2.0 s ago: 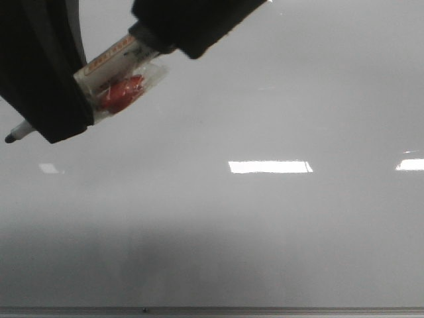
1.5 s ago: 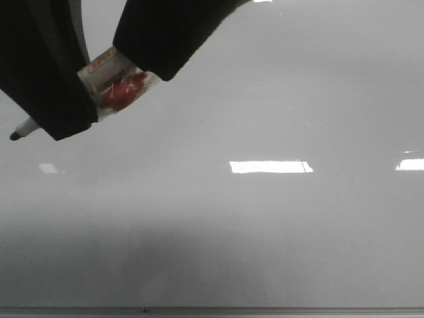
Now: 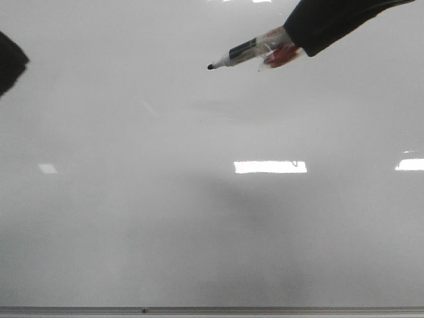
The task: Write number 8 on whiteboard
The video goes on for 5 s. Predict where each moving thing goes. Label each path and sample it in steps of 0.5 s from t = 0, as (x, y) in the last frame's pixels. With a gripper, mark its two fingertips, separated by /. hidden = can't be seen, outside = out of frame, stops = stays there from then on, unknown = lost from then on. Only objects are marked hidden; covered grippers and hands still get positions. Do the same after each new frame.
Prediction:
black whiteboard marker with taped red magnet: (260, 46) (238, 68) (208, 78) (226, 124) (241, 133) (243, 87) (213, 53) (155, 28) (97, 4) (57, 1) (48, 0)
robot's left gripper: (32, 111)/(32, 111) outside outside outside outside outside outside outside outside/(92, 27) (115, 6)/(111, 30) (113, 14)/(112, 24)
robot's right gripper: (285, 33)/(296, 32) (252, 62)/(264, 61) (224, 80)/(236, 80) (277, 112)/(289, 110) (221, 156)/(233, 152) (233, 105)/(245, 104) (220, 60)/(233, 61) outside outside outside outside

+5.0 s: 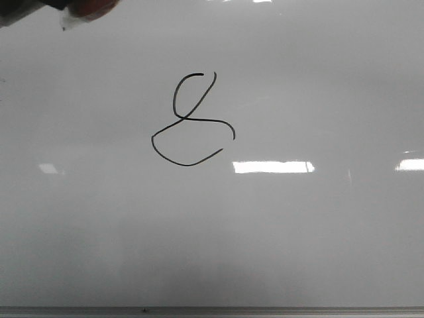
black whiteboard marker with taped red magnet: (48, 0) (44, 26) hidden hidden (0, 115) (1, 119) stops
robot's left gripper: (113, 14)/(112, 24) (69, 65)/(72, 71) outside outside (11, 145)/(21, 143) (11, 149)/(22, 147) (7, 156)/(31, 152) outside outside outside outside

